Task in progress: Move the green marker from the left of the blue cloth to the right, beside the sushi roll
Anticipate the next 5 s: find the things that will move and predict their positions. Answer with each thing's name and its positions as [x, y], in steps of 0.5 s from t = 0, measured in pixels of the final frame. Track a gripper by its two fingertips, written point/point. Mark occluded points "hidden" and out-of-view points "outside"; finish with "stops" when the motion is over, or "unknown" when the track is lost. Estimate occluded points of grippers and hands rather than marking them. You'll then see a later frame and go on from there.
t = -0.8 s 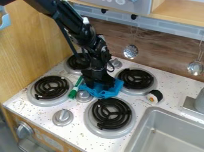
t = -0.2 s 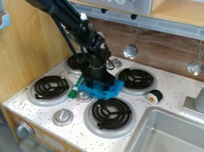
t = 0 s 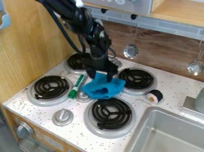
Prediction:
green marker: [77, 87] [77, 87] [77, 87] [77, 87] [77, 87] [77, 87] [77, 87] [77, 87] [77, 87] [79, 71] [95, 77]
black robot gripper: [93, 78]/[109, 82] [82, 70]/[100, 72] [70, 66]/[89, 67] [60, 68]/[78, 68] [61, 76]/[78, 77] [68, 79]/[83, 80] [72, 83]/[84, 84] [75, 83]/[82, 84] [76, 83]/[83, 84] [77, 66]/[85, 67] [94, 71]/[102, 72]

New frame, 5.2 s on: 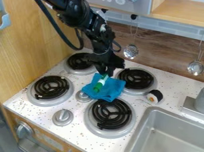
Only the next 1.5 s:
green marker: [102, 81] [115, 90] [129, 101] [139, 105]
black robot gripper: [103, 75]/[110, 76] [116, 83]/[123, 85] [130, 94]/[137, 96] [137, 95]/[147, 97]

